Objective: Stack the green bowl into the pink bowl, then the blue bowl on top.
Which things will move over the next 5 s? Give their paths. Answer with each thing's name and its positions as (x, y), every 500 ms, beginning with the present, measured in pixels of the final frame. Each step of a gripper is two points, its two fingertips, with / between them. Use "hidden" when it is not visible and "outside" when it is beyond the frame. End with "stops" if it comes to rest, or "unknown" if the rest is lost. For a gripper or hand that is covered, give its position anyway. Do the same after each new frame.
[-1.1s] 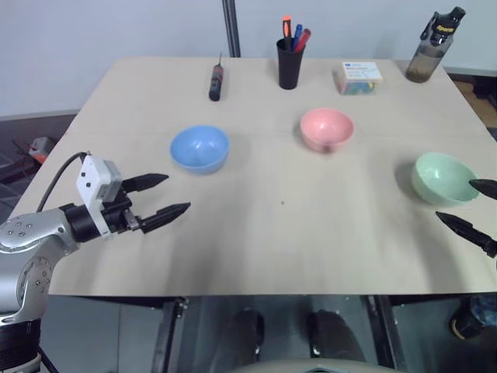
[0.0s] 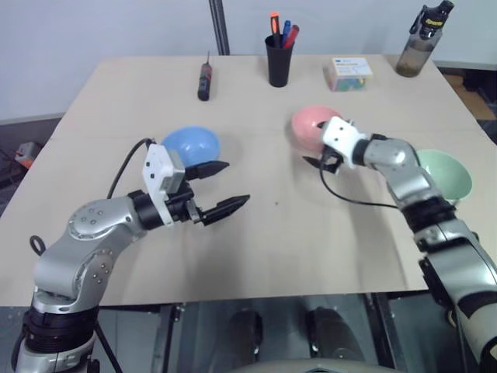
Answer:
pink bowl: (318, 127) (316, 127) (301, 153) (291, 192) (293, 192) (293, 192) (293, 192) (293, 192) (293, 192) (294, 192) (297, 193)
green bowl: (440, 176) (440, 176) (442, 178) (445, 180) (444, 179) (387, 161) (308, 149) (296, 190) stops
blue bowl: (191, 150) (191, 150) (194, 150) (197, 149) (197, 149) (197, 149) (197, 149) (197, 149) (197, 148) (211, 138) (280, 138)
left gripper: (229, 164)/(250, 196) (221, 164)/(244, 196) (223, 164)/(245, 196) (235, 160)/(254, 195) (248, 156)/(265, 191) (247, 154)/(264, 188) (235, 153)/(255, 184) (219, 150)/(241, 178) (194, 149)/(210, 169) (210, 156)/(215, 162) (278, 154)/(281, 165)
right gripper: (317, 125)/(302, 157) (305, 143)/(300, 156) (296, 168)/(293, 182) (331, 171)/(317, 201) (396, 162)/(375, 181) (362, 167)/(350, 177) (294, 165)/(289, 177) (290, 175)/(282, 207) (312, 142)/(298, 182) (341, 145)/(323, 184) (390, 171)/(367, 206)

